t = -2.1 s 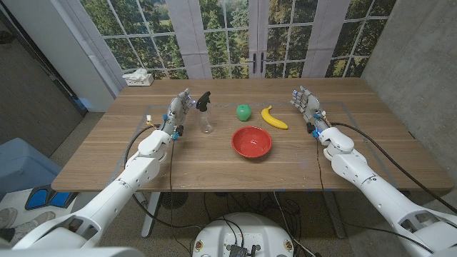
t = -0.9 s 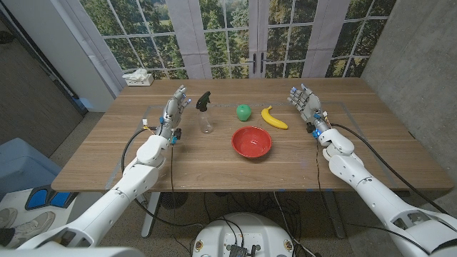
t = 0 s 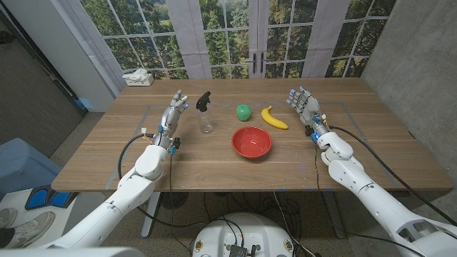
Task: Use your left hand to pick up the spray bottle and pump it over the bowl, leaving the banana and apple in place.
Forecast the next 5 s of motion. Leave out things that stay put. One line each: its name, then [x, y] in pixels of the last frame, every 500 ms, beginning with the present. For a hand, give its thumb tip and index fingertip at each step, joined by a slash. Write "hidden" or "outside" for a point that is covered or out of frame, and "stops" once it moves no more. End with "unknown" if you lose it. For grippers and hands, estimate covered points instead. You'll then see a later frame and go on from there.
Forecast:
left hand: [187, 106]/[180, 91] [190, 103]/[179, 94] [193, 109]/[179, 98] [197, 113]/[182, 100] [200, 117]/[184, 103] [204, 119]/[188, 104] [207, 119]/[193, 103] [210, 117]/[197, 100] [212, 116]/[199, 98] [214, 117]/[201, 99] [216, 119]/[204, 100]

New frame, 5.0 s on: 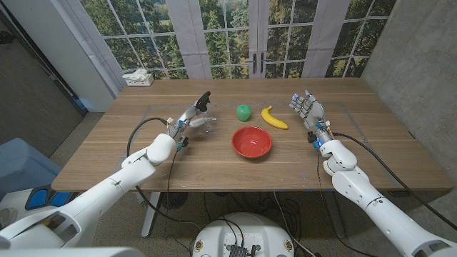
left hand: [216, 119]/[204, 100] [214, 119]/[208, 101] [216, 121]/[213, 99] [214, 124]/[217, 102] [212, 124]/[218, 106] [209, 121]/[216, 105] [208, 120]/[213, 104] [207, 118]/[212, 101] [206, 117]/[211, 99] [208, 117]/[214, 99] [211, 119]/[218, 100]

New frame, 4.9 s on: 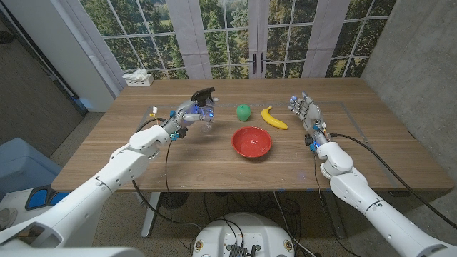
clear spray bottle with black trigger: [205, 111] [208, 112] [210, 114] [212, 115] [214, 117] [216, 119] [216, 121] [214, 122] stops
left hand: [210, 119]/[217, 99] [213, 122]/[221, 102] [215, 125]/[225, 104] [216, 128]/[228, 107] [217, 130]/[231, 112] [217, 132]/[233, 116] [214, 134]/[233, 121] [209, 135]/[230, 125] [210, 135]/[228, 125] [211, 134]/[226, 124] [213, 133]/[224, 122]
right hand: [303, 92]/[293, 96] [306, 94]/[295, 98] [307, 95]/[296, 98] [309, 96]/[297, 99] [311, 98]/[299, 100] [313, 100]/[301, 102] [315, 102]/[302, 104] [315, 103]/[303, 105] [317, 104]/[304, 106] [318, 105]/[305, 107] [320, 106]/[306, 108]

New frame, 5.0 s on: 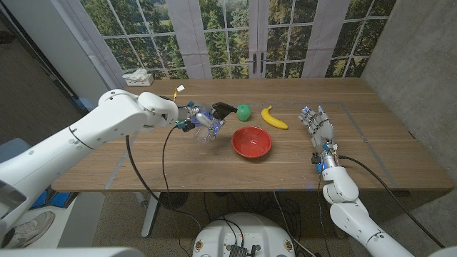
left hand: [213, 133]/[224, 122] [214, 132]/[230, 120] [215, 131]/[234, 118] [216, 130]/[236, 116] [217, 129]/[235, 119] [218, 133]/[233, 124] [215, 136]/[226, 128] [214, 136]/[224, 128] [214, 137]/[225, 128] [216, 135]/[228, 125] [217, 133]/[232, 122]

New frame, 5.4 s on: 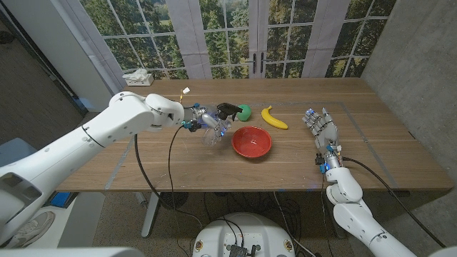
clear spray bottle with black trigger: [220, 123] [220, 121] [219, 119] [220, 117] [219, 114] [214, 111] [208, 110] [203, 110] [198, 111] [195, 112] [194, 113]
left hand: [218, 132]/[234, 120] [218, 131]/[235, 116] [218, 130]/[236, 112] [222, 130]/[235, 108] [223, 129]/[232, 105] [221, 125]/[227, 101] [214, 123]/[218, 102] [209, 122]/[210, 103] [204, 121]/[204, 103] [200, 120]/[201, 104] [199, 119]/[199, 104]
right hand: [324, 109]/[310, 109] [323, 107]/[309, 108] [321, 106]/[308, 107] [320, 103]/[306, 105] [318, 102]/[304, 104] [314, 100]/[301, 103] [307, 98]/[295, 101] [302, 96]/[289, 100] [296, 95]/[283, 99] [292, 94]/[279, 99] [290, 94]/[277, 99]

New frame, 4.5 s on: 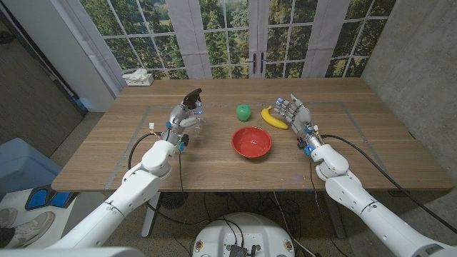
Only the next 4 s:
clear spray bottle with black trigger: [195, 112] [194, 113] [193, 114] [194, 115] [194, 116] [200, 123] [206, 133] stops
left hand: [200, 120]/[201, 104] [199, 119]/[199, 104] [199, 119]/[199, 105] [199, 119]/[197, 106] [199, 119]/[195, 106] [203, 119]/[195, 103] [208, 119]/[196, 99] [205, 106]/[194, 92] [200, 102]/[192, 87]

